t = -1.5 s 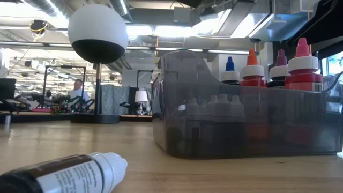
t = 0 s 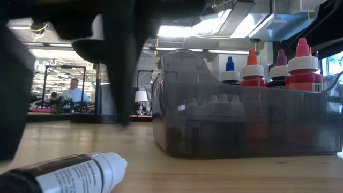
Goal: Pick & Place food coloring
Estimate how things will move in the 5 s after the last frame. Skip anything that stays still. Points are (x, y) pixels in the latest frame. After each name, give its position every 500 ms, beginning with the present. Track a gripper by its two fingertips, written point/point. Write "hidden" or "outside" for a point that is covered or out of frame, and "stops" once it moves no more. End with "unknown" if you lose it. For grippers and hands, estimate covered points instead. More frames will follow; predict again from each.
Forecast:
small brown food coloring bottle: (62, 178) (76, 164) (90, 149) (101, 131) (104, 95) (118, 88) (123, 103) (125, 109) (107, 113) (97, 115) (99, 115)
translucent gray plastic bin: (249, 114) (244, 114) (240, 114) (237, 114) (237, 114) (237, 114) (237, 114) (244, 114) stops
robot's left gripper: (115, 127)/outside outside outside (103, 132)/(79, 140) (108, 73)/(98, 76) (125, 84)/(117, 85) (129, 99)/(120, 101) (130, 105)/(121, 107) (107, 109)/(99, 110) (105, 114)/(97, 115) (104, 117)/(96, 117)
robot's right gripper: (302, 38)/(294, 39) (303, 38)/(295, 40) (304, 38)/(295, 40) (313, 43)/(301, 45) stops

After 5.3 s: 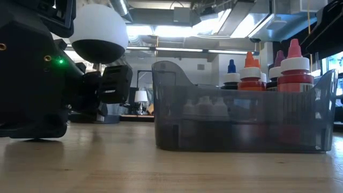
robot's left gripper: (107, 115)/(99, 115) (106, 115)/(98, 115) (110, 115)/(100, 116) (112, 114)/(96, 117) (85, 98)/(66, 102) (86, 61)/(73, 68) (118, 50)/(116, 45) (117, 78)/(118, 76) (107, 97)/(109, 98) (110, 99)/(111, 100) (112, 97)/(115, 98)

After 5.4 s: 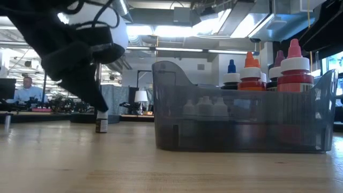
small brown food coloring bottle: (102, 118) (102, 118) (111, 113) (153, 83) (187, 61) (189, 74) (190, 86) (191, 94) (191, 96) (191, 97) (192, 100)
robot's left gripper: (106, 108)/(108, 110) (107, 117)/(108, 120) (111, 114)/(111, 115) (156, 54)/(157, 53) (190, 63)/(191, 60) (196, 89)/(198, 88) (190, 95)/(192, 94) (193, 84)/(195, 82) (192, 90)/(193, 89) (191, 90)/(192, 89) (191, 97)/(192, 96)

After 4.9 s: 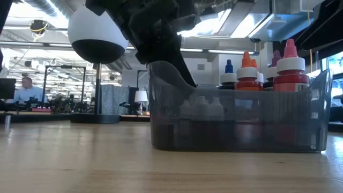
small brown food coloring bottle: (191, 98) (192, 108) (193, 111) (193, 116) stops
translucent gray plastic bin: (239, 114) (229, 114) stops
robot's left gripper: (192, 92)/(193, 90) (194, 104)/(195, 103) (195, 103)/(197, 102) (194, 101)/(197, 100) (132, 50)/(130, 41) (35, 66)/(31, 62) outside outside outside outside outside

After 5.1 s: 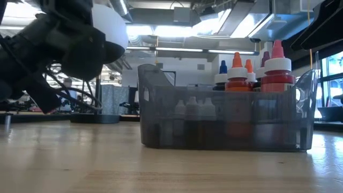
small white-capped food coloring bottle: hidden hidden hidden hidden hidden hidden (115, 90) (176, 81) (179, 85) (182, 89) (191, 90)
robot's left gripper: outside outside outside outside outside outside (146, 64)/(147, 61) (182, 75)/(184, 73) (180, 87)/(182, 86) (182, 89)/(184, 88) (194, 75)/(197, 73)

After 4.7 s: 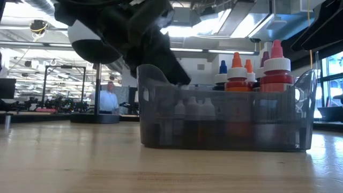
small white-capped food coloring bottle: (183, 90) (196, 90) (199, 94) (200, 100) (202, 103) (202, 103) (198, 115) stops
robot's left gripper: (186, 84)/(189, 83) (199, 76)/(202, 74) (201, 88)/(204, 87) (201, 93)/(204, 92) (201, 93)/(204, 92) (201, 93)/(205, 92) (200, 43)/(202, 38) (48, 73)/(47, 72) outside outside outside

